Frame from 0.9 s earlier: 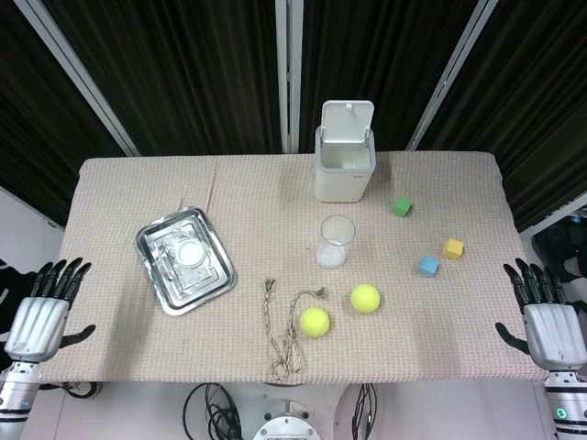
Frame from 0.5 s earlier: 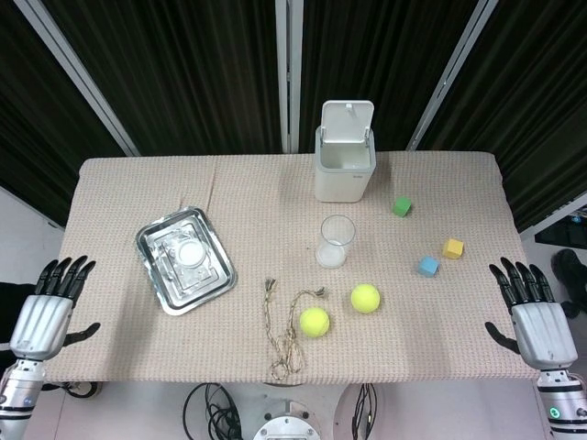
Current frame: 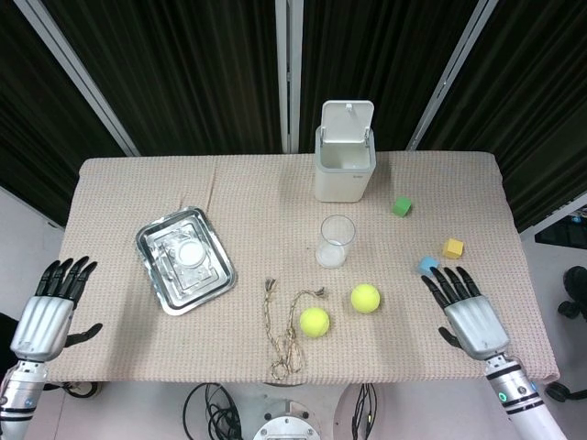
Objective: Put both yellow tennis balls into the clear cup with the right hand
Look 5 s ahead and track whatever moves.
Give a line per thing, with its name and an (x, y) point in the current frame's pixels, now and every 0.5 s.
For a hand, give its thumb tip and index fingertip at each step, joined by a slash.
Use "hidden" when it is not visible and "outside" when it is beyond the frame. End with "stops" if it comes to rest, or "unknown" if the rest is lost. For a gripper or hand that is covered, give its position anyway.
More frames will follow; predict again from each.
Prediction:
yellow tennis ball: (365, 298) (365, 298) (365, 297) (366, 294) (371, 236) (348, 226) (337, 244) (333, 251) stops
left robot hand: (102, 324)/(97, 262) (99, 326)/(93, 264) (96, 327)/(88, 263) (94, 328)/(86, 265) (95, 328)/(88, 265) (92, 324)/(84, 261) (91, 323)/(82, 261) (90, 324)/(81, 261) (89, 325)/(79, 263) (85, 324)/(73, 261) (82, 324)/(69, 261)
right robot hand: (439, 328)/(422, 276) (389, 319)/(367, 273) (375, 314)/(352, 273) (371, 309)/(355, 280) (372, 253)/(361, 218) (349, 242)/(338, 209) (343, 258)/(325, 209) (340, 299)/(312, 251) (340, 334)/(304, 294) (334, 337)/(302, 301) (325, 330)/(302, 304)

